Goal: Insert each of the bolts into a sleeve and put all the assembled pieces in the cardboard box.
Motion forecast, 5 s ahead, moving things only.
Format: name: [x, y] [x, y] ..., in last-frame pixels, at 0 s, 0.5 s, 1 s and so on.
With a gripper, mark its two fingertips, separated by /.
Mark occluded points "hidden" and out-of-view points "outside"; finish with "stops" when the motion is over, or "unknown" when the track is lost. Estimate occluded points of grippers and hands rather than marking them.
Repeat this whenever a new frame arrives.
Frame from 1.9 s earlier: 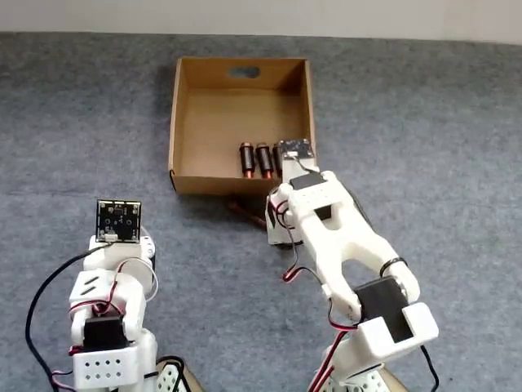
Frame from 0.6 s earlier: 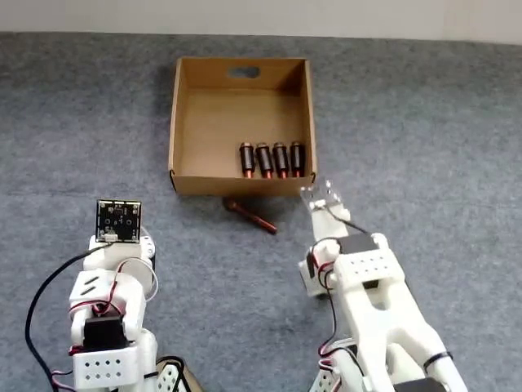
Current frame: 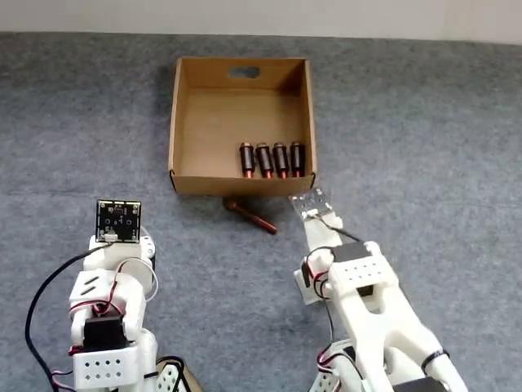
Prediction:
copper-coloured bolt: [250, 216] [250, 216] [250, 216] [250, 216] [250, 216] [250, 216] [249, 218] [229, 240] [206, 261] [198, 263] [199, 264]
black sleeve: hidden hidden [332, 223] [337, 223] [344, 222] [352, 222] stops
left gripper: [130, 255]/[135, 255] [130, 252]/[135, 252] [99, 206]/[103, 206] [113, 184]/[122, 182] [172, 198]/[190, 192] [231, 211]/[258, 202] [231, 217]/[259, 205] [223, 226]/[234, 225] [204, 243]/[215, 245] [197, 245]/[208, 248] [197, 247]/[207, 249]
right gripper: [314, 283]/[328, 278] [318, 265]/[332, 261] [322, 234]/[338, 233] [329, 220]/[345, 222] [336, 219]/[353, 222] [343, 217]/[361, 222] stops

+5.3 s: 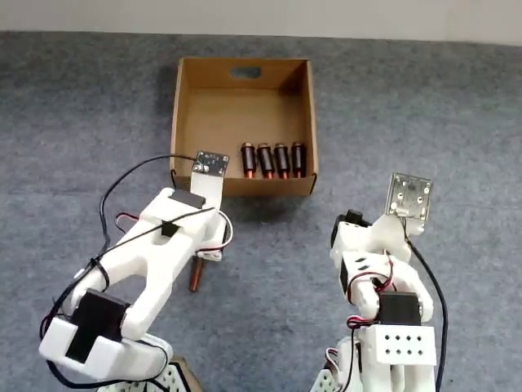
copper-coloured bolt: [199, 264] [200, 243] [201, 176] [227, 147] [270, 142] [287, 145] [286, 154] [275, 163] [270, 173] [275, 184] [281, 194]
black sleeve: [352, 222] [353, 224] [304, 206] hidden hidden hidden hidden hidden [282, 197] stops
left gripper: [197, 247]/[208, 249] [198, 223]/[209, 225] [197, 162]/[209, 162] [222, 134]/[237, 135] [263, 127]/[282, 131] [280, 131]/[301, 135] [279, 141]/[300, 145] [267, 150]/[289, 153] [260, 159]/[284, 163] [261, 165]/[287, 173] [261, 171]/[290, 184]
right gripper: [343, 217]/[361, 222] [343, 219]/[362, 224] [292, 201]/[313, 198] [273, 193]/[295, 185] [274, 190]/[296, 180] [275, 189]/[297, 180] [274, 190]/[296, 181] [272, 191]/[293, 181] [271, 192]/[291, 182] [271, 193]/[292, 184] [272, 194]/[293, 186]

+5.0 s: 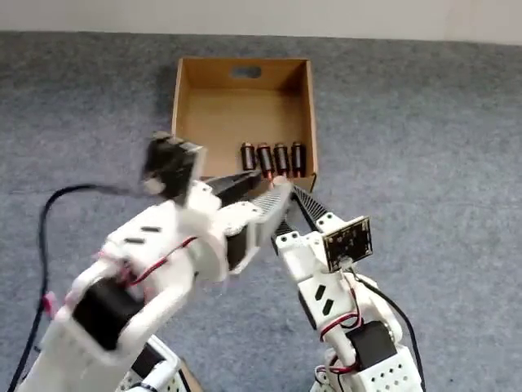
copper-coloured bolt: [281, 194] [285, 191] [279, 158] [253, 132] [239, 148] [230, 158] stops
black sleeve: [281, 199] [286, 196] [280, 160] [255, 127] hidden hidden hidden [230, 156] stops
left gripper: [261, 171]/[290, 184] [155, 204]/[162, 206] [154, 242]/[163, 245] [157, 243]/[166, 246] [157, 243]/[166, 245] [157, 243]/[166, 245] [157, 243]/[166, 245] [157, 243]/[166, 245] [157, 244]/[166, 247] stops
right gripper: [272, 194]/[293, 186] [274, 191]/[298, 183] [268, 156]/[292, 150] [243, 128]/[261, 125] [230, 146]/[247, 144] [222, 158]/[240, 156] [224, 153]/[245, 153] [254, 130]/[275, 132] [300, 124]/[323, 128] [309, 172]/[331, 174] [305, 227]/[324, 227]

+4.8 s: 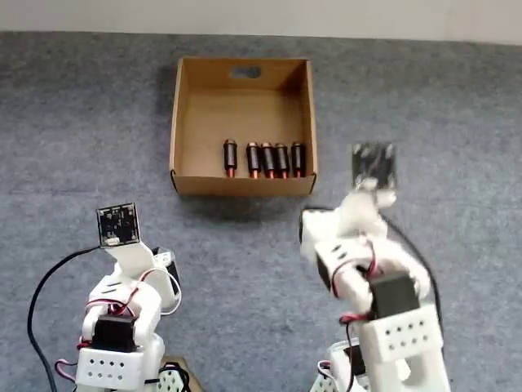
left gripper: [157, 247]/[165, 250] [157, 247]/[165, 250] [157, 247]/[165, 250] [154, 271]/[160, 273] [152, 283]/[157, 284] stops
right gripper: [306, 209]/[326, 209] [304, 255]/[322, 254] [304, 263]/[321, 263] [306, 274]/[321, 273] [307, 280]/[321, 279] stops

